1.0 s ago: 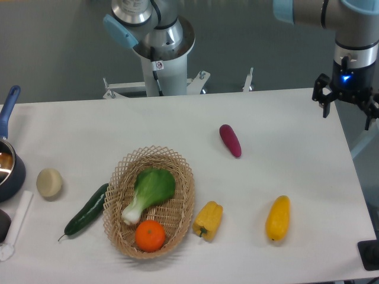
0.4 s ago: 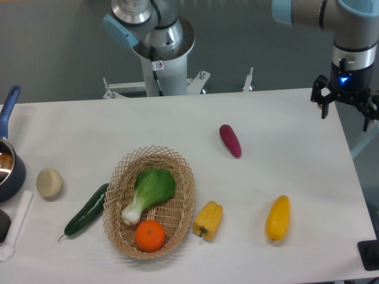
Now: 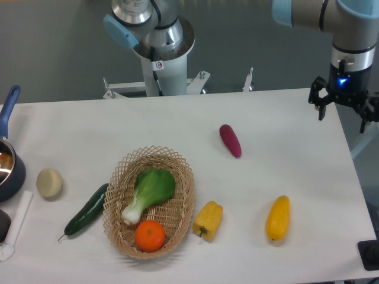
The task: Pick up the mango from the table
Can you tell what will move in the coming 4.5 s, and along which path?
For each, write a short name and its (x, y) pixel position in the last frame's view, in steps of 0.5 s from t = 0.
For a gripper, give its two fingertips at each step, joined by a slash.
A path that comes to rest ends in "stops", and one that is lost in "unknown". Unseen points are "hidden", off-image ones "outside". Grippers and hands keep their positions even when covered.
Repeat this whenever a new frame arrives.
yellow mango: (278, 218) (278, 218) (278, 218) (278, 218) (278, 218) (278, 218) (281, 218) (289, 215) (307, 195) (319, 166)
gripper: (362, 130)/(324, 119) (349, 135)/(311, 124) (324, 163)/(287, 157) (317, 195)/(281, 190) (305, 216)/(271, 208) (299, 219)/(266, 211) (293, 220)/(269, 214) (292, 216)/(284, 214) (316, 195)/(306, 193) (328, 160)/(318, 157)

